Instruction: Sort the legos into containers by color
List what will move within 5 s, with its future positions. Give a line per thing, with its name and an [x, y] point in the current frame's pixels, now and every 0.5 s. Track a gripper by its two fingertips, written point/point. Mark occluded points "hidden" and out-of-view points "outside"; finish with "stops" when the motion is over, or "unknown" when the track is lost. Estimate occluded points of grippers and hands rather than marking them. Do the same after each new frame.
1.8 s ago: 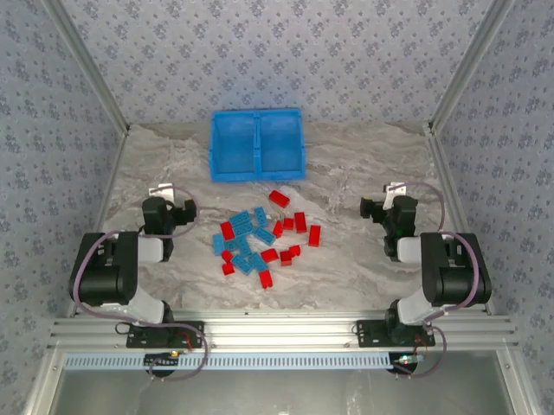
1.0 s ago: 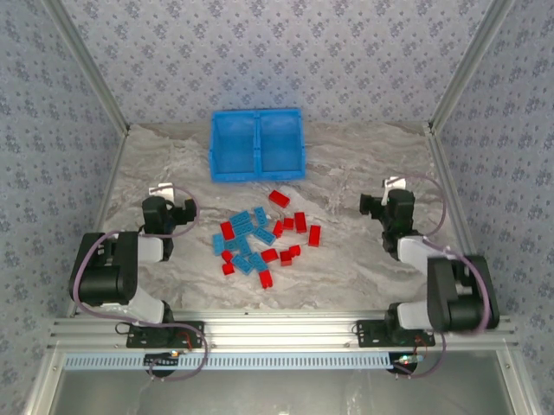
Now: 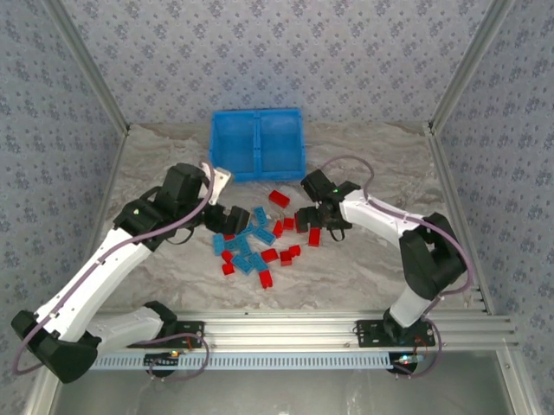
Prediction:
long red lego brick: [314, 235] [318, 237] [302, 187] hidden [273, 164] stops
robot's left gripper: [215, 201]/[244, 215] [217, 216]/[240, 238] [197, 214]/[225, 235] [189, 211]/[219, 232] [186, 210]/[217, 229] [167, 209]/[202, 214] [190, 245]/[210, 236] [205, 249]/[220, 244] [209, 248]/[223, 243] [204, 245]/[212, 242] [213, 150]/[222, 148]
robot's right gripper: [306, 225]/[337, 223] [313, 236]/[323, 236] [301, 189]/[310, 189] [272, 144]/[279, 144] [270, 152]/[281, 151] [275, 150]/[293, 149] [279, 217]/[310, 207] [282, 219]/[314, 210] [284, 219]/[315, 210] [285, 219]/[316, 210] [290, 214]/[323, 208]

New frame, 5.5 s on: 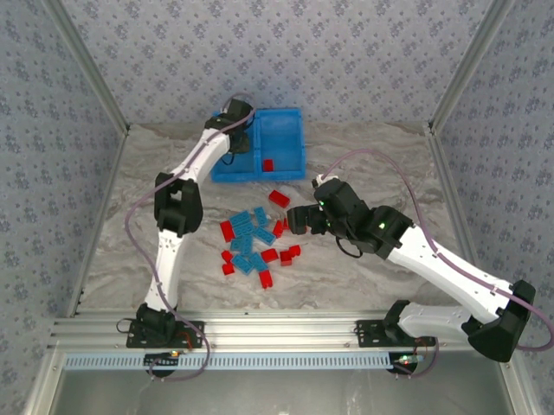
long blue lego brick: [264, 235] [264, 235] [264, 235] hidden hidden hidden [259, 202] [248, 187] [235, 167] [228, 161] [227, 163]
small blue lego brick: [235, 245] [235, 245] [235, 245] hidden hidden hidden [223, 247] stops
robot's left gripper: [229, 147]/[237, 147] [227, 135]/[241, 133] [228, 178]/[243, 176] [257, 235]/[273, 228] [257, 237]/[269, 227] [265, 235]/[271, 229] [259, 211]/[266, 207] [228, 133]/[237, 131] [230, 140]/[241, 139] [224, 132]/[239, 130] [182, 175]/[200, 176]
robot's right gripper: [294, 214]/[327, 209] [296, 214]/[329, 209] [297, 213]/[331, 208] [297, 213]/[330, 209] [303, 217]/[337, 214] [306, 217]/[339, 214] [307, 217]/[340, 214] [307, 216]/[341, 214] [309, 217]/[342, 215] [309, 218]/[343, 212] [283, 216]/[310, 200]

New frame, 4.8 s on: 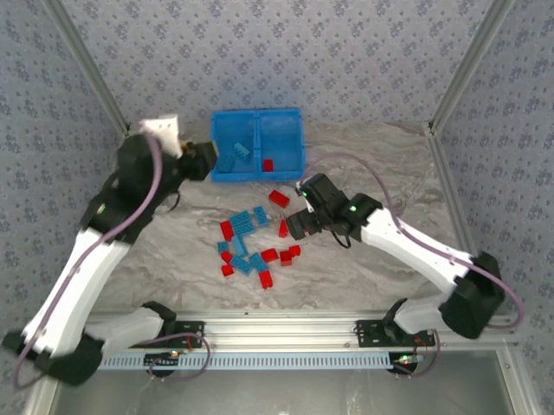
long red lego brick: [279, 199] [279, 199] hidden hidden [270, 132] [274, 143] [279, 154] [282, 163] stops
robot's left gripper: [195, 145]/[212, 144] [196, 208]/[213, 213] [195, 210]/[221, 219] [187, 207]/[216, 216] [192, 208]/[220, 219] [189, 207]/[217, 216] [189, 207]/[217, 213] [228, 214]/[252, 211] [253, 208]/[270, 203] [254, 216]/[269, 212] [256, 220]/[266, 217]
robot's right gripper: [295, 223]/[325, 209] [275, 204]/[300, 190] [275, 199]/[288, 192] [282, 204]/[288, 201] [270, 137]/[277, 136] [273, 152]/[283, 151] [275, 142]/[290, 141] [315, 196]/[345, 194] [332, 220]/[364, 220] [336, 221]/[368, 222] [335, 221]/[368, 221]

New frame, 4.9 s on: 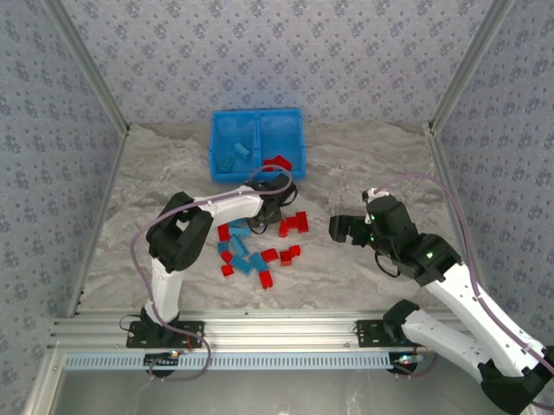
long red lego brick: [302, 222] [302, 222] [302, 222] [302, 222] [302, 222] [301, 222] [300, 221] [288, 185] [277, 149] [274, 149] [272, 150]
robot's left gripper: [255, 220]/[267, 216] [251, 194]/[260, 192] [229, 127]/[238, 125] [222, 134]/[236, 131] [223, 134]/[241, 130] [206, 204]/[232, 210] [196, 203]/[229, 214] [188, 206]/[221, 218] [182, 207]/[214, 218] [198, 208]/[227, 223] [199, 209]/[228, 224]
robot's right gripper: [335, 221]/[368, 221] [336, 221]/[369, 222] [335, 221]/[368, 223] [333, 216]/[366, 218] [326, 225]/[358, 226] [302, 239]/[329, 236] [297, 231]/[311, 228] [306, 222]/[315, 220] [275, 151]/[284, 150] [272, 145]/[281, 144] [270, 139]/[284, 137]

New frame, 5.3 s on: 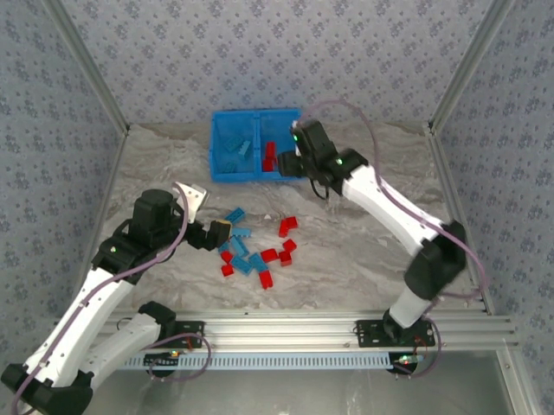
narrow red lego brick: [283, 228] hidden hidden hidden hidden hidden hidden [279, 154] [281, 152] stops
robot's left gripper: [199, 209]/[228, 224] [200, 209]/[228, 224] [206, 212]/[233, 228] [207, 212]/[233, 228] [210, 213]/[235, 231] [216, 217]/[239, 238] [191, 207]/[222, 223] [167, 202]/[203, 211] [178, 205]/[211, 217] [180, 206]/[213, 218] [190, 208]/[221, 224]
robot's right gripper: [285, 161]/[303, 159] [283, 229]/[306, 228] [271, 229]/[288, 230] [276, 230]/[288, 231] [279, 228]/[285, 228] [281, 200]/[288, 200] [274, 141]/[281, 141] [275, 146]/[281, 146] [273, 132]/[284, 133] [281, 168]/[304, 164] [284, 217]/[309, 214]

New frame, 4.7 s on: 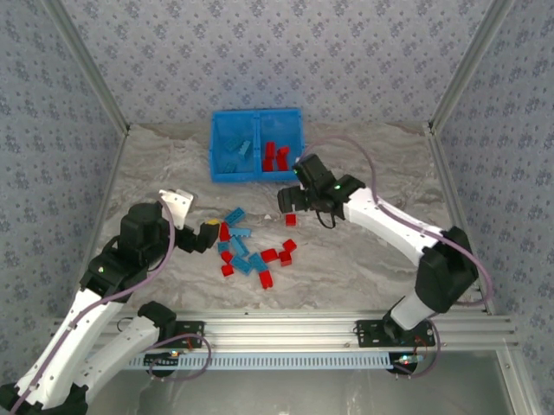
small red lego brick: [290, 220] hidden hidden hidden hidden hidden hidden [288, 155] stops
robot's left gripper: [184, 207]/[216, 221] [192, 209]/[222, 224] [192, 209]/[222, 224] [194, 209]/[223, 225] [193, 209]/[223, 225] [193, 209]/[223, 225] [193, 209]/[223, 225] [193, 209]/[223, 225] [193, 209]/[223, 225] [198, 211]/[226, 229] [202, 215]/[228, 238]
robot's right gripper: [285, 199]/[314, 195] [287, 221]/[304, 219] [292, 221]/[301, 221] [278, 166]/[287, 165] [278, 134]/[286, 134] [271, 129]/[285, 129] [281, 153]/[297, 151] [282, 252]/[305, 247] [279, 260]/[294, 256] [284, 252]/[293, 249] [272, 161]/[282, 160]

